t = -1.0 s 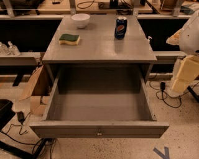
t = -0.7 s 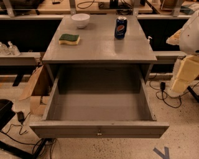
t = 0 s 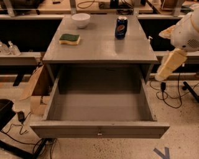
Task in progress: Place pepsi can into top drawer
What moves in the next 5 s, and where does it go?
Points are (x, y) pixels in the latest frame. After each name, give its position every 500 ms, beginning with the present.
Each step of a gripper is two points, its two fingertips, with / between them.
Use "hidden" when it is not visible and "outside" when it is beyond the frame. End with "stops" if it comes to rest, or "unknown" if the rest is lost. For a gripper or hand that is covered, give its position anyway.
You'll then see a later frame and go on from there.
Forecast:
robot gripper: (158, 79)/(160, 34) (147, 65)/(158, 29) (138, 51)/(157, 21) (137, 50)/(157, 20) (133, 48)/(153, 21) (122, 38)/(144, 17) (114, 30)/(137, 16) (110, 25)/(133, 16) (106, 24)/(127, 17) (109, 25)/(124, 18) (111, 25)/(121, 19)

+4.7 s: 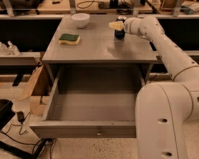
blue Pepsi can: (121, 28) (120, 28) (119, 27) (119, 26) (123, 24) (124, 31) (125, 41) (125, 48) (115, 63) (103, 82) (96, 98)
robot gripper: (109, 25)/(123, 19) (112, 25)/(120, 20) (111, 25)/(118, 20) (111, 24)/(118, 19) (114, 22)/(121, 16) (115, 31)/(123, 21) (117, 42)/(125, 30) (117, 49)/(124, 37) (107, 65)/(114, 53) (96, 85)/(102, 73) (90, 101)/(95, 90)

